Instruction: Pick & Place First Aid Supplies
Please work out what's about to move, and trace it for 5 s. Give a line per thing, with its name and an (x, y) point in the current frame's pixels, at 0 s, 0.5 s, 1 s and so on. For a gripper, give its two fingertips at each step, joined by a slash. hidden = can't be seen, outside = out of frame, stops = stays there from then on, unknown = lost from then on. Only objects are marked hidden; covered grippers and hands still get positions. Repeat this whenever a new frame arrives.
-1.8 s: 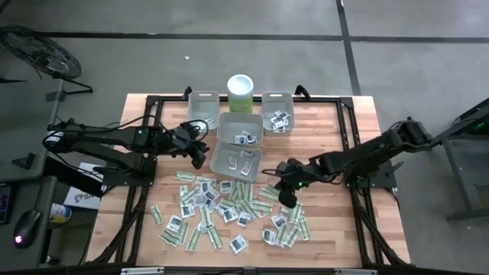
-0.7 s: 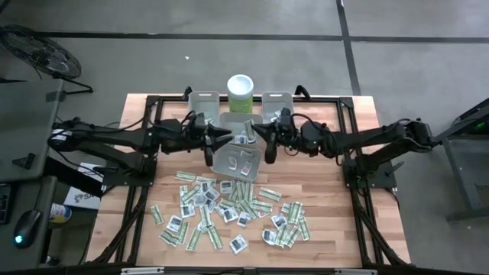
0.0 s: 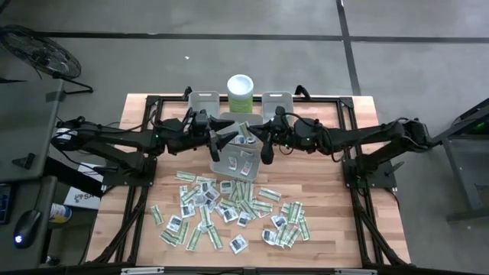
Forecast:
green and white wrapped bandage: (245, 131) (238, 131) (238, 131) (238, 131) (221, 122) (211, 115) (206, 112) (206, 115) stops
robot's left gripper: (235, 122)/(239, 132) (234, 121)/(238, 130) (236, 127)/(236, 127) (236, 127)/(236, 127) (219, 117)/(219, 117) (205, 105)/(205, 105) (202, 106)/(202, 106) (200, 111)/(204, 111) (202, 109)/(206, 109) (211, 122)/(215, 125) (216, 140)/(219, 143)
robot's right gripper: (247, 129)/(247, 129) (239, 129)/(239, 129) (240, 129)/(240, 129) (239, 128)/(241, 125) (248, 121)/(253, 114) (250, 121)/(255, 114) (251, 119)/(257, 112) (251, 122)/(257, 115) (268, 130)/(274, 123) (282, 158)/(288, 151) (285, 180)/(292, 174)

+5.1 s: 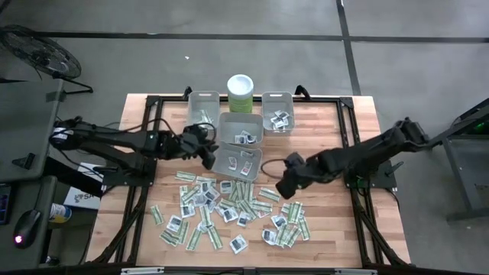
green and white wrapped bandage: (270, 194) (270, 194) (270, 194) (270, 194) (270, 194) (267, 193) (266, 190) (265, 186) (265, 183) (264, 169) (263, 153)
robot's left gripper: (215, 142)/(218, 146) (215, 158)/(217, 163) (214, 166)/(216, 171) (214, 167)/(215, 172) (214, 167)/(215, 172) (214, 167)/(215, 172) (214, 167)/(215, 172) (214, 167)/(215, 172) (216, 166)/(218, 171) (226, 159)/(228, 164) (233, 146)/(235, 151)
robot's right gripper: (284, 185)/(291, 179) (280, 198)/(289, 195) (279, 199)/(288, 198) (276, 200)/(284, 199) (274, 196)/(281, 196) (270, 194)/(277, 193) (274, 192)/(275, 192) (275, 192)/(275, 192) (275, 184)/(275, 184) (279, 160)/(279, 160) (273, 150)/(273, 150)

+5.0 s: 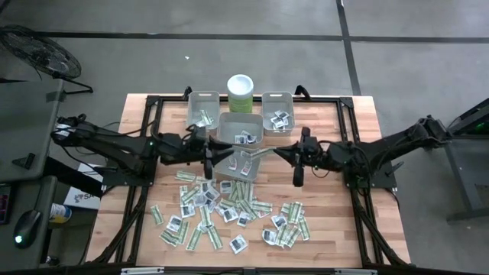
green and white wrapped bandage: (263, 153) (257, 143) (251, 140) (248, 140) (247, 139) (241, 131) (220, 113) (207, 109) (205, 113) (203, 116) (204, 118)
robot's left gripper: (233, 146)/(235, 151) (241, 141)/(242, 147) (242, 141)/(243, 146) (242, 141)/(243, 146) (242, 141)/(242, 141) (235, 130)/(235, 130) (215, 116)/(215, 116) (200, 108)/(200, 108) (203, 112)/(204, 113) (197, 108)/(201, 109) (202, 105)/(207, 109)
robot's right gripper: (273, 150)/(273, 150) (270, 137)/(270, 137) (262, 140)/(262, 140) (259, 140)/(259, 140) (258, 142)/(258, 141) (269, 134)/(274, 125) (275, 134)/(281, 124) (279, 125)/(287, 117) (282, 127)/(291, 120) (287, 142)/(295, 138) (293, 164)/(300, 161)

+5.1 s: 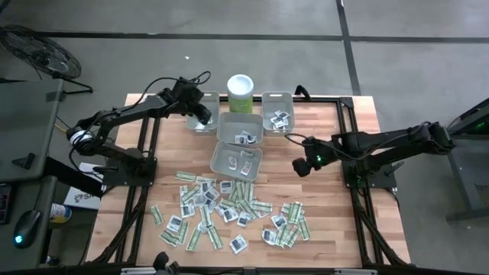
green and white wrapped bandage: (296, 212) (296, 212) (296, 212) (296, 212) (296, 212) (296, 212) (296, 212) (296, 212) (289, 195) (280, 168) (275, 136)
robot's left gripper: (204, 107)/(210, 111) (213, 114)/(216, 118) (221, 127)/(223, 134) (221, 129)/(223, 135) (221, 130)/(223, 136) (220, 130)/(222, 136) (220, 130)/(222, 136) (220, 130)/(222, 136) (220, 130)/(222, 136) (223, 130)/(225, 136) (234, 119)/(235, 124)
robot's right gripper: (294, 170)/(301, 167) (297, 195)/(300, 189) (301, 202)/(306, 197) (299, 206)/(306, 203) (295, 207)/(301, 205) (298, 207)/(300, 206) (299, 207)/(300, 206) (302, 208)/(302, 208) (300, 199)/(300, 199) (288, 165)/(288, 165) (286, 133)/(286, 133)

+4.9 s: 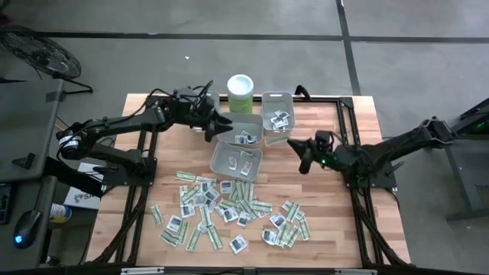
green and white wrapped bandage: (277, 141) (269, 114) (253, 111) (238, 110) (239, 110) (223, 105) (202, 106) (200, 112) (201, 116) (203, 119) (205, 121)
robot's left gripper: (232, 122)/(233, 128) (239, 113)/(238, 120) (239, 111)/(239, 118) (239, 112)/(239, 113) (239, 113)/(239, 113) (224, 103)/(224, 103) (203, 110)/(203, 110) (205, 118)/(205, 118) (200, 115)/(204, 117) (199, 110)/(203, 112) (206, 113)/(210, 117)
robot's right gripper: (287, 140)/(287, 140) (279, 114)/(279, 114) (254, 113)/(254, 113) (250, 112)/(250, 112) (250, 114)/(251, 113) (262, 107)/(271, 100) (268, 104)/(278, 97) (270, 105)/(280, 99) (272, 114)/(282, 109) (282, 147)/(290, 143) (291, 186)/(297, 180)

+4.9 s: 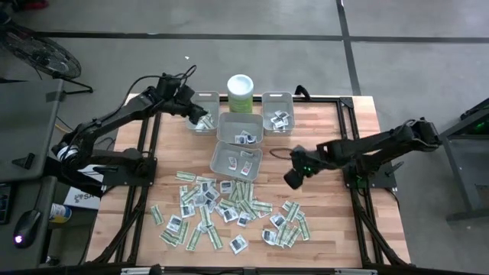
green and white wrapped bandage: (293, 212) (293, 212) (293, 212) (292, 214) (292, 216) (285, 197) (275, 173) (266, 148) (262, 129) (258, 124) (253, 123)
robot's left gripper: (204, 110)/(208, 113) (214, 122)/(216, 126) (214, 123)/(217, 128) (214, 123)/(217, 127) (214, 122)/(217, 127) (214, 123)/(217, 128) (214, 124)/(216, 129) (223, 124)/(223, 129) (232, 122)/(232, 129) (243, 121)/(243, 128) (246, 121)/(246, 127)
robot's right gripper: (288, 179)/(295, 173) (296, 202)/(300, 194) (297, 208)/(300, 199) (297, 208)/(300, 202) (299, 212)/(299, 210) (297, 209)/(297, 209) (291, 191)/(291, 191) (275, 152)/(275, 152) (271, 130)/(271, 130) (268, 124)/(268, 124) (266, 122)/(266, 122)

